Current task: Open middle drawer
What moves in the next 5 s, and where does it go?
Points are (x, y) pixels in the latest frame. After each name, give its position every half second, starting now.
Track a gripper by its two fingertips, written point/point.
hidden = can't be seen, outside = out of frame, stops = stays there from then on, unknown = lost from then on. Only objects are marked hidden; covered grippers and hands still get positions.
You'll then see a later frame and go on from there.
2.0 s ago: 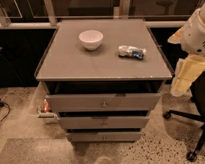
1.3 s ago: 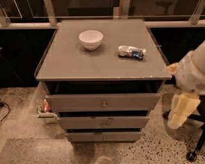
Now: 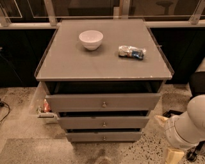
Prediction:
robot gripper: (155, 117)/(167, 163) (149, 120)/(157, 163) (141, 124)/(146, 163) (137, 119)/(141, 157) (134, 115)/(136, 150) (129, 111)/(131, 144) (127, 111)/(129, 142) (128, 111)/(129, 141) (128, 111)/(129, 140) (128, 111)/(129, 140) (128, 111)/(128, 139)

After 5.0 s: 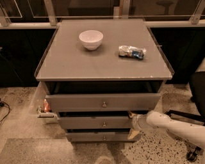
grey drawer with metal knob: (103, 120) (103, 120) (103, 121) (103, 122) (103, 123) (103, 123) (103, 124) (103, 126) stops
robot gripper: (128, 111)/(128, 139) (127, 111)/(127, 136) (127, 114)/(126, 131) (126, 116)/(126, 128) (126, 118)/(125, 129) (126, 119)/(126, 130) (127, 120)/(126, 132) (128, 123)/(127, 134) (128, 124)/(127, 135) stops

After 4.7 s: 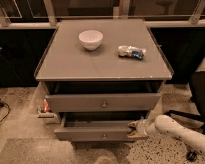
grey drawer with metal knob: (103, 127) (103, 127) (103, 127) (103, 128) (103, 130) (103, 130) (103, 130) (103, 130) (103, 132) (104, 133) (104, 133)
robot gripper: (128, 125)/(127, 136) (128, 125)/(127, 137) (127, 124)/(127, 141) (128, 127)/(128, 142) (129, 130)/(129, 143) (129, 132)/(129, 144) (129, 132)/(129, 143) (129, 133)/(129, 144) (130, 135)/(130, 147) (131, 138)/(132, 150) (132, 138)/(132, 150)

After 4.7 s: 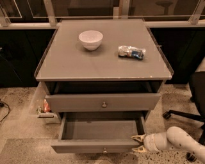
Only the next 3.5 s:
robot gripper: (131, 137)/(132, 149) (132, 139)/(132, 150) (132, 140)/(133, 152) (132, 140)/(133, 152) (132, 141)/(133, 153) stops

